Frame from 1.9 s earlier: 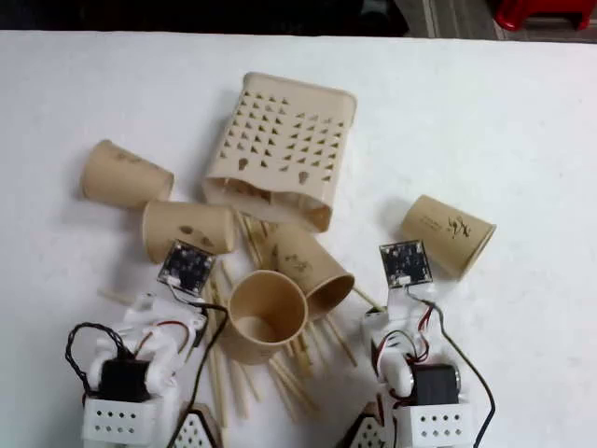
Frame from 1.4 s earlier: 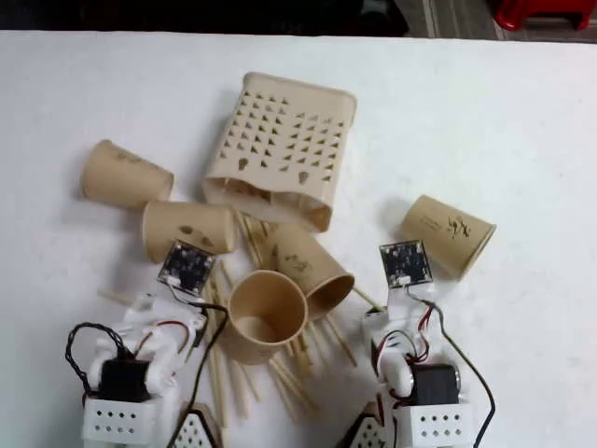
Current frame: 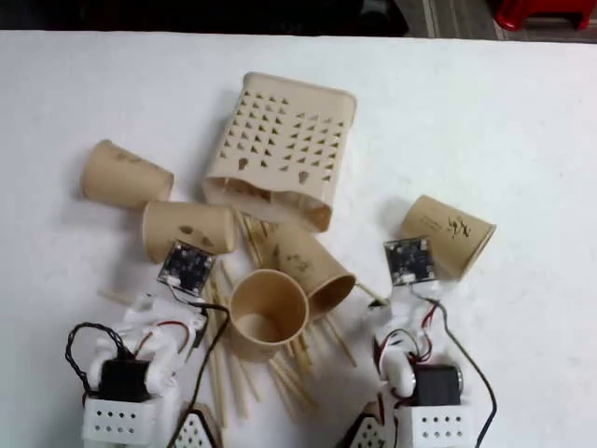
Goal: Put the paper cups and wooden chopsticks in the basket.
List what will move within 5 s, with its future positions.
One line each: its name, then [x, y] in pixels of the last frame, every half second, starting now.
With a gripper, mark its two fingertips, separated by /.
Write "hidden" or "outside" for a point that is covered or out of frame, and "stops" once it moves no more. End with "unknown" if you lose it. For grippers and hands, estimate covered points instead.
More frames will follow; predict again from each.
beige plastic basket: [281, 151] [279, 150] [278, 149] [278, 149] [278, 149] [274, 138] [274, 151] [300, 174] [325, 149] [326, 141] [341, 129]
brown paper cup: [188, 231] [188, 231] [188, 231] [188, 231] [188, 231] [188, 231] [181, 249] stops
wooden chopstick: [329, 264] [337, 254] [343, 245] stops
left gripper: [194, 304]/[185, 301] [185, 286]/[176, 282] [179, 271]/[170, 269] [183, 275]/[173, 273] stops
right gripper: [375, 302]/[399, 297] [388, 270]/[410, 265] [387, 242]/[408, 234] [326, 228]/[356, 209] [302, 209]/[334, 194] [309, 179]/[322, 175] [328, 157]/[340, 153] [364, 140]/[375, 138] [397, 133]/[409, 133] [396, 127]/[408, 128] [409, 121]/[424, 123]

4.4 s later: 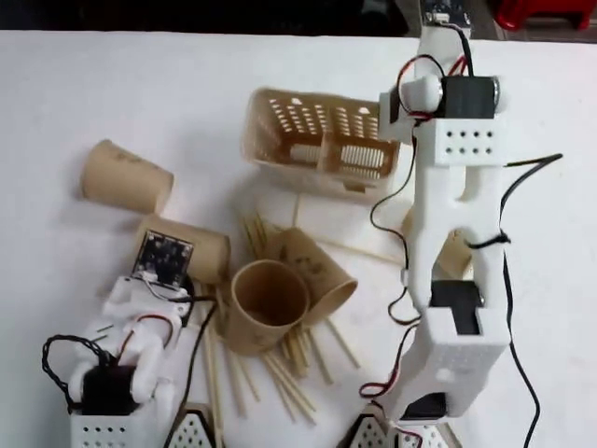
beige plastic basket: [322, 144] [341, 129] stops
brown paper cup: [448, 235] [448, 235] [448, 235] [448, 235] [448, 235] [458, 244] [471, 259] [441, 242] [446, 223] [445, 223] [439, 219]
brown paper cup: [309, 273] [311, 273] [325, 264] [334, 259] stops
brown paper cup: [266, 307] [266, 306] [269, 301] [271, 298] stops
right gripper: [395, 130]/[406, 132] [403, 114]/[416, 116] [432, 148]/[456, 152] [455, 192]/[485, 199] [462, 232]/[490, 240] [465, 240]/[489, 246] [474, 240]/[497, 245] [481, 223]/[507, 227] [472, 224]/[498, 230] [471, 209]/[496, 216] [458, 206]/[480, 210]

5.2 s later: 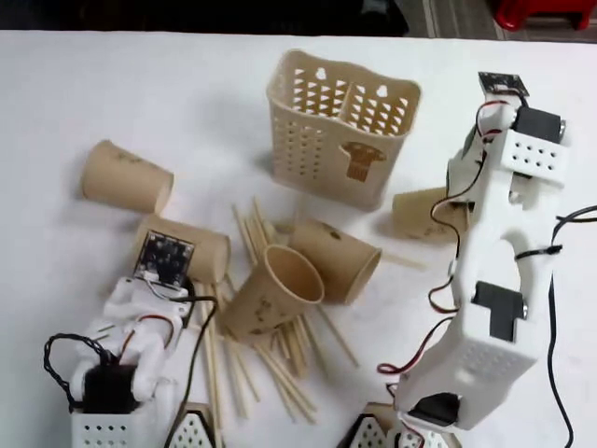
brown paper cup: [433, 215] [435, 208] [467, 196] [465, 139] [429, 94] hidden hidden hidden hidden [377, 112] [377, 112]
brown paper cup: [335, 259] [335, 259] [335, 259] [335, 259] [335, 259] [335, 259] [335, 259] [332, 261] [328, 263] [324, 265] [345, 273]
right gripper: [455, 203]/[475, 205] [437, 202]/[450, 200] [448, 198]/[460, 195] [444, 145]/[455, 140] [405, 104]/[416, 98] [371, 106]/[387, 97] [354, 131]/[380, 117] [346, 174]/[370, 158] [340, 221]/[359, 203] [333, 269]/[347, 249] [356, 275]/[366, 263]

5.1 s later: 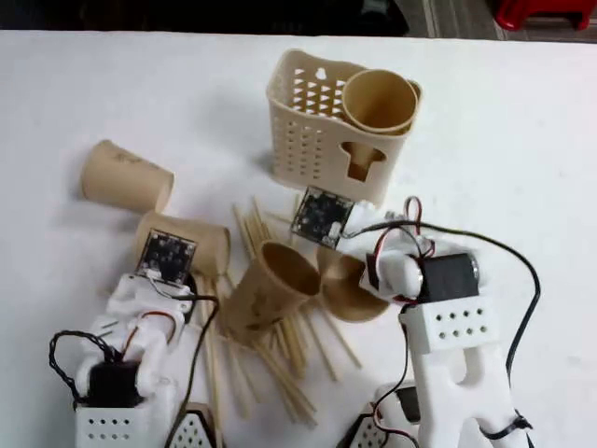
brown paper cup: [350, 275] [349, 229] [358, 174] [376, 113] [366, 82] [372, 94] [379, 105] stops
brown paper cup: [269, 292] [255, 267] [255, 265] [255, 265] [255, 265] [255, 265] [255, 265] [255, 265] [255, 265] [260, 260] [265, 255]
left gripper: [188, 273]/[179, 271] [188, 273]/[179, 271] [188, 273]/[179, 271] [188, 273]/[179, 271] [187, 273]/[178, 270] [183, 271]/[174, 269] [178, 270]/[169, 267] [145, 260]/[135, 260] stops
right gripper: [362, 274]/[371, 264] [366, 233]/[376, 224] [386, 174]/[397, 166] [405, 102]/[418, 97] [395, 73]/[412, 69] [386, 81]/[416, 76] [378, 90]/[420, 84] [278, 183]/[308, 165] [237, 237]/[261, 213] [239, 235]/[259, 216] [242, 232]/[256, 218]

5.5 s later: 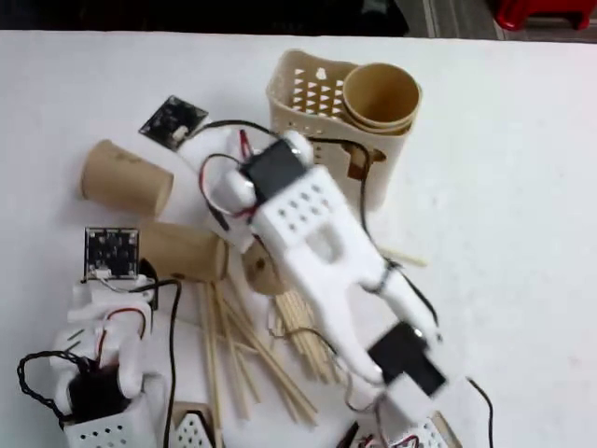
brown paper cup: [271, 250] [317, 161] [384, 54] [394, 61] [383, 85] [380, 99] stops
left gripper: [145, 260]/[135, 260] [145, 260]/[135, 260] [145, 260]/[135, 260] [145, 260]/[135, 260] [145, 260]/[135, 260] [133, 257]/[124, 258] [86, 248]/[77, 249] [79, 256]/[70, 258] [88, 257]/[77, 259] [108, 256]/[91, 255] [128, 254]/[105, 251]
right gripper: [244, 230]/[254, 221] [282, 163]/[293, 154] [353, 77]/[364, 69] [361, 72]/[375, 63] [347, 97]/[374, 81] [308, 165]/[335, 145] [233, 231]/[256, 209] [200, 266]/[221, 242] [229, 261]/[246, 241] [255, 255]/[273, 237] [280, 249]/[301, 232]

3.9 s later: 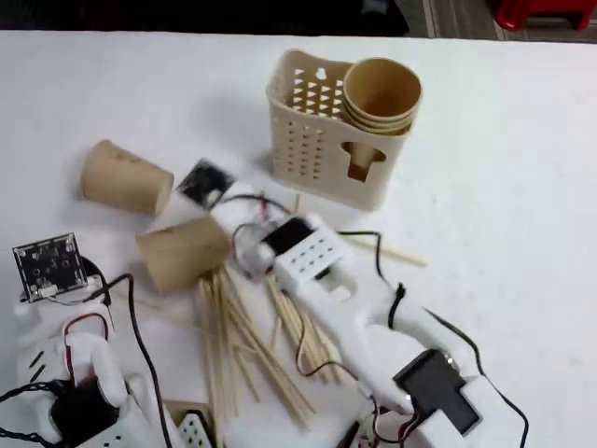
brown paper cup: [183, 254] [183, 254] [184, 255] [184, 255] [184, 255] [184, 255] [194, 245] [209, 241] [215, 222] [240, 177] [265, 132]
left gripper: [84, 258]/[75, 259] [104, 256]/[89, 256] [124, 254]/[103, 252] [138, 258]/[115, 250] [147, 265]/[127, 249] [157, 272]/[138, 249] [179, 267]/[164, 250] [199, 254]/[188, 246] [207, 231]/[198, 224] [224, 180]/[213, 173] [240, 130]/[228, 122]
right gripper: [224, 262]/[241, 242] [250, 256]/[268, 237] [275, 251]/[295, 233] [285, 248]/[306, 231] [285, 248]/[306, 231] [285, 248]/[306, 231] [294, 245]/[314, 229] [300, 242]/[321, 226] [308, 237]/[329, 222] [328, 234]/[350, 221] [348, 232]/[370, 221]

